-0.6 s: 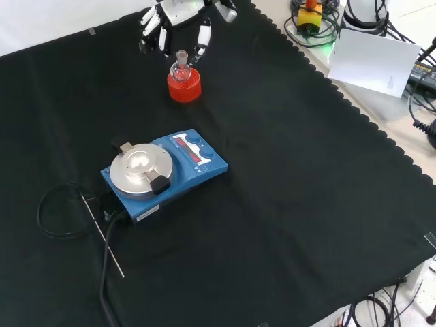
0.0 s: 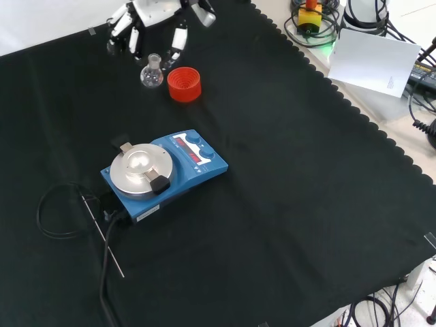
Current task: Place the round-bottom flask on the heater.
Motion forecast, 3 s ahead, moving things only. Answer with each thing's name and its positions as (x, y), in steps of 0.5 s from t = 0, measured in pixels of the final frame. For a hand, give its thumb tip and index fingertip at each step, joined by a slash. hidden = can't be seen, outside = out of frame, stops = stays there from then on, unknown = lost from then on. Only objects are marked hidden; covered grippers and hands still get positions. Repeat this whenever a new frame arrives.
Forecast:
round-bottom glass flask: (152, 73) (134, 93) (131, 113) (132, 131) (133, 148) (136, 155) (137, 156)
robot hand: (163, 67)/(140, 62) (147, 88)/(122, 85) (144, 107)/(119, 106) (145, 125)/(119, 126) (146, 142)/(120, 144) (148, 147)/(123, 150) (149, 147)/(124, 151)

